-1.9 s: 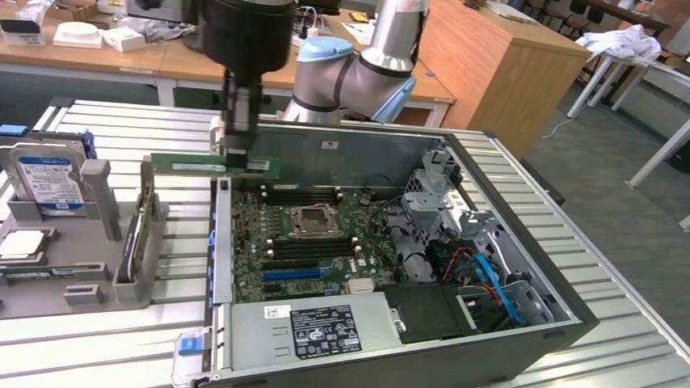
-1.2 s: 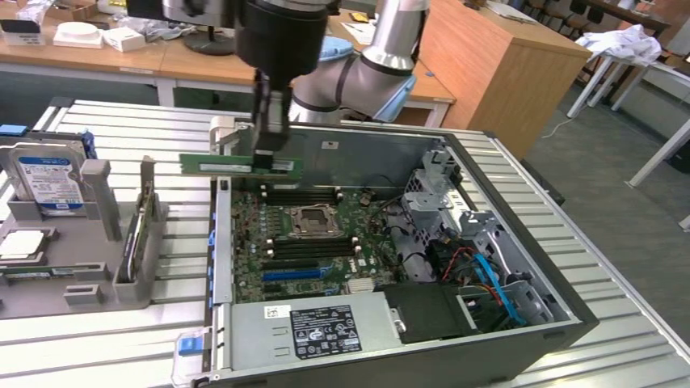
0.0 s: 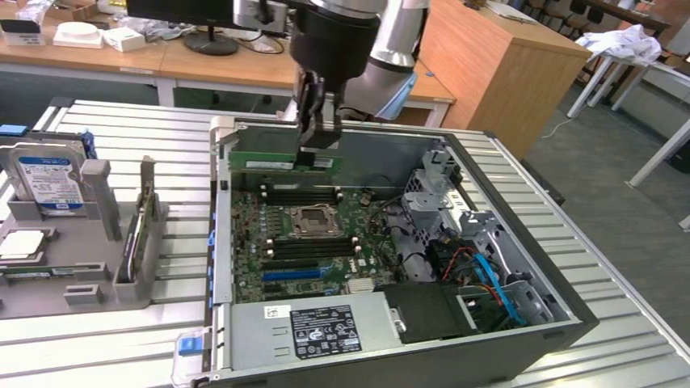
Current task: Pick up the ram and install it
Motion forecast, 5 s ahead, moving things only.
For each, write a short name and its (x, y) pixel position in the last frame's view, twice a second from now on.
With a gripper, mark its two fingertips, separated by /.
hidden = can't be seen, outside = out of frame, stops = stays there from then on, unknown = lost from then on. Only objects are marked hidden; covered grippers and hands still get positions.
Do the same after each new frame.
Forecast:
green RAM stick: (286, 164) (298, 161) (309, 159) (319, 158) (330, 156) (340, 155) (344, 154) (344, 153) (344, 154) (343, 156) (341, 159)
gripper: (302, 162)/(303, 163) (315, 159)/(315, 160) (327, 157)/(328, 158) (337, 154)/(337, 155) (347, 152)/(347, 153) (357, 152)/(357, 153) (359, 154)/(360, 155) (359, 153)/(359, 154) (359, 152)/(359, 154) (359, 153)/(359, 154) (357, 158)/(358, 159)

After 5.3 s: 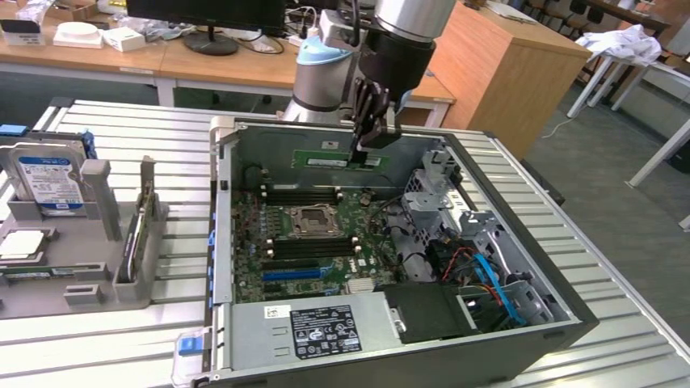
green RAM stick: (341, 161) (340, 165) (339, 169) (338, 173) (337, 177) (336, 179) (336, 179) (336, 181) (335, 183) stops
gripper: (355, 160)/(355, 161) (353, 163)/(353, 164) (352, 168)/(352, 169) (351, 172)/(351, 173) (350, 177)/(351, 178) (350, 179)/(351, 180) (350, 179)/(351, 180) (350, 179)/(350, 180) (349, 182)/(349, 183) stops

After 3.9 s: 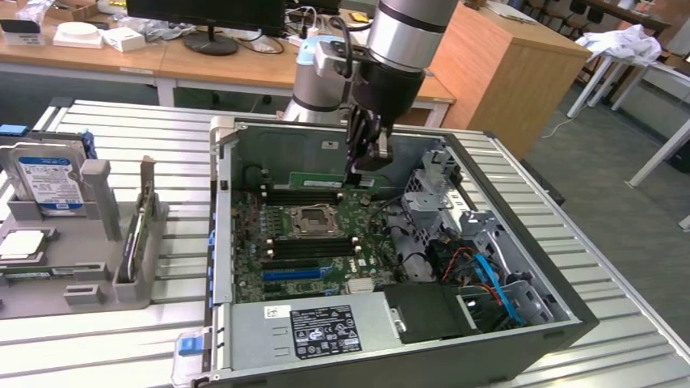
green RAM stick: (335, 182) (335, 184) (334, 186) (333, 188) (333, 191) (332, 194) (331, 198) (329, 202) (327, 207) (326, 211) (325, 215)
gripper: (349, 181)/(350, 182) (349, 184)/(349, 185) (348, 185)/(349, 186) (348, 187)/(348, 188) (347, 190)/(348, 191) (347, 194)/(347, 195) (347, 196)/(348, 198) (346, 201)/(346, 202) (344, 206)/(344, 207) (342, 211)/(343, 212) (341, 214)/(342, 215)

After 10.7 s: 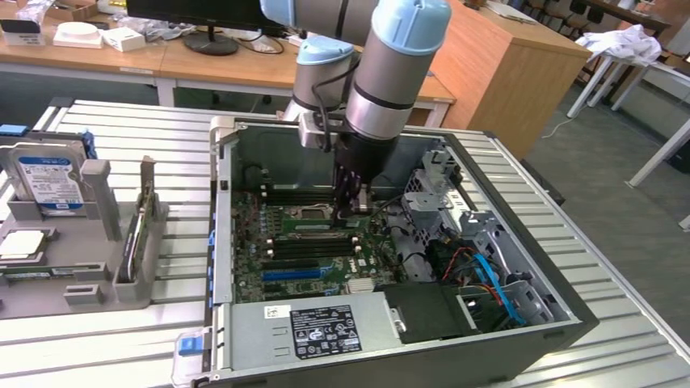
green RAM stick: (321, 226) (320, 230) (320, 233) (319, 235) (318, 236) (317, 238) stops
gripper: (337, 224)/(337, 225) (336, 227)/(336, 228) (335, 231)/(335, 232) (334, 233)/(334, 234) (334, 234)/(334, 235) (333, 236)/(333, 237) stops

